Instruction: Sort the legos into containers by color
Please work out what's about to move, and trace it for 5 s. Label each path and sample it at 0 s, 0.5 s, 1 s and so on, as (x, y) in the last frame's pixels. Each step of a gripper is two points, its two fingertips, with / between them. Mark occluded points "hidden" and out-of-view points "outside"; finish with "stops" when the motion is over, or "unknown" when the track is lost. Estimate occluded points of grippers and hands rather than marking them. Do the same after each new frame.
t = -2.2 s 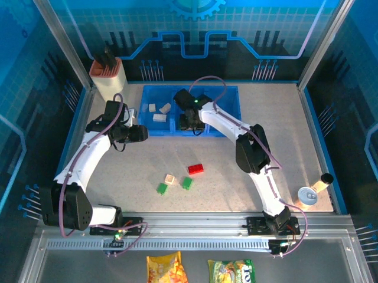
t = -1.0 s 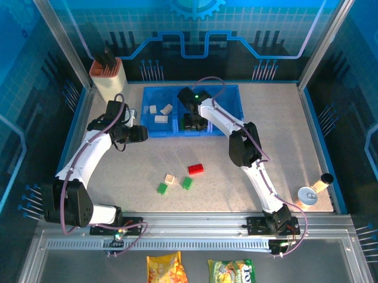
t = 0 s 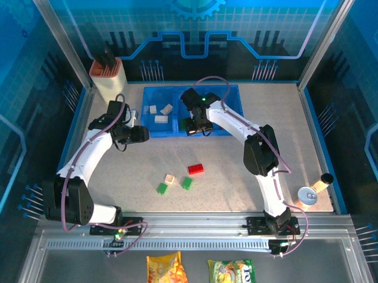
cream lego brick: (169, 179) (169, 179) (169, 179) (169, 179) (169, 179) (169, 179) hidden hidden hidden (161, 126) (163, 125)
robot's left gripper: (135, 138)/(147, 137) (151, 149)/(162, 149) (158, 165)/(170, 166) (164, 177)/(176, 180) (165, 179)/(175, 182) (166, 179)/(173, 181) (164, 177)/(171, 179) (161, 160)/(168, 161) (156, 135)/(163, 135) (156, 128)/(163, 128) (160, 125)/(166, 124)
robot's right gripper: (191, 133)/(201, 131) (199, 140)/(209, 138) (205, 144)/(214, 143) (208, 146)/(218, 145) (210, 148)/(219, 146) (210, 148)/(219, 146) (209, 148)/(218, 146) (212, 147)/(221, 146) (215, 146)/(225, 144) (216, 145)/(226, 143) (219, 147)/(229, 146)

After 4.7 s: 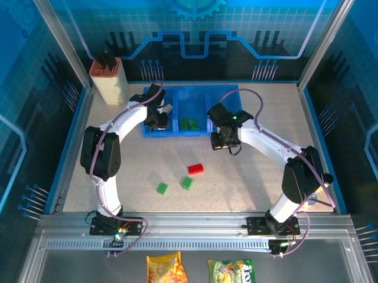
red lego brick: (196, 169) (196, 169) (196, 169) (196, 169) (196, 169) (196, 169) (196, 169) (196, 169) (196, 169) (197, 169) (206, 167)
robot's left gripper: (158, 126)/(164, 126) (161, 127)/(167, 126) (162, 129)/(169, 128) (162, 128)/(169, 126) (158, 123)/(166, 121) (142, 126)/(151, 124) (139, 132)/(148, 130) stops
robot's right gripper: (217, 146)/(227, 144) (221, 149)/(231, 147) (223, 151)/(233, 149) (222, 152)/(232, 150) (209, 155)/(218, 152) (196, 163)/(207, 161) (187, 168)/(203, 164) (188, 171)/(204, 167) (189, 171)/(203, 168) (190, 170)/(203, 168) (200, 167)/(212, 166)

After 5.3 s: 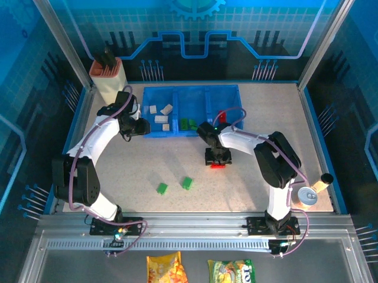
red lego brick: (217, 165) (227, 153) (226, 139) (225, 124) stops
robot's left gripper: (139, 132)/(147, 131) (139, 132)/(147, 131) (139, 132)/(147, 131) (138, 132)/(147, 131) (139, 133)/(147, 132) (139, 133)/(147, 132) (137, 131)/(146, 130) (139, 139)/(149, 137) (155, 166)/(166, 166) (157, 182)/(169, 184) (158, 186)/(169, 189)
robot's right gripper: (212, 164)/(224, 163) (221, 153)/(233, 153) (223, 130)/(235, 130) (221, 122)/(232, 122) (217, 120)/(229, 120) (217, 120)/(230, 120) (218, 114)/(232, 114) (218, 120)/(235, 120) (221, 131)/(238, 131) (222, 135)/(239, 135) (224, 139)/(241, 138)

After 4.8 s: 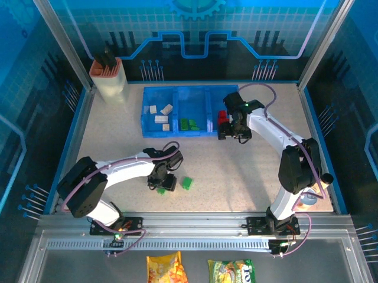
green square lego brick: (162, 189) (167, 181) (171, 174) (176, 167) (188, 139) (191, 123) (196, 121) (201, 121) stops
robot's left gripper: (158, 185)/(170, 188) (159, 186)/(167, 188) (163, 181)/(170, 183) (174, 163)/(181, 165) (186, 136)/(193, 137) (189, 117)/(196, 117) (190, 118)/(198, 119) (191, 117)/(198, 117) (174, 114)/(182, 113) (162, 119)/(170, 118) (161, 121)/(169, 120)
robot's right gripper: (223, 137)/(240, 137) (224, 139)/(241, 138) (225, 140)/(243, 139) (230, 144)/(248, 143) (235, 147)/(253, 146) (234, 152)/(252, 151) (225, 157)/(243, 155) (215, 164)/(232, 159) (196, 171)/(212, 164) (182, 182)/(198, 176) (183, 188)/(196, 182)

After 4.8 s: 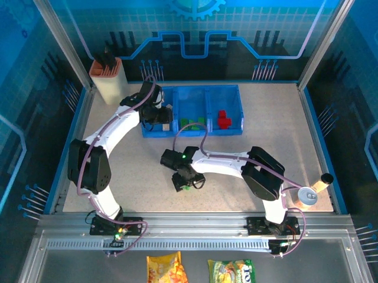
green square lego brick: (187, 183) (187, 184) (189, 176) hidden hidden (195, 124) stops
robot's left gripper: (162, 120)/(170, 119) (161, 121)/(169, 120) (159, 126)/(167, 125) (149, 138)/(158, 137) (141, 153)/(150, 151) (139, 161)/(149, 158) (134, 163)/(149, 159) (122, 157)/(142, 151) (111, 145)/(131, 137) (112, 142)/(132, 138) (121, 135)/(141, 133)
robot's right gripper: (182, 187)/(197, 181) (183, 187)/(195, 183) (185, 180)/(194, 176) (186, 150)/(195, 147) (189, 126)/(198, 124) (189, 128)/(198, 126) (189, 126)/(202, 122) (212, 117)/(231, 113) (251, 129)/(272, 132) (249, 135)/(269, 135) (245, 134)/(265, 132)

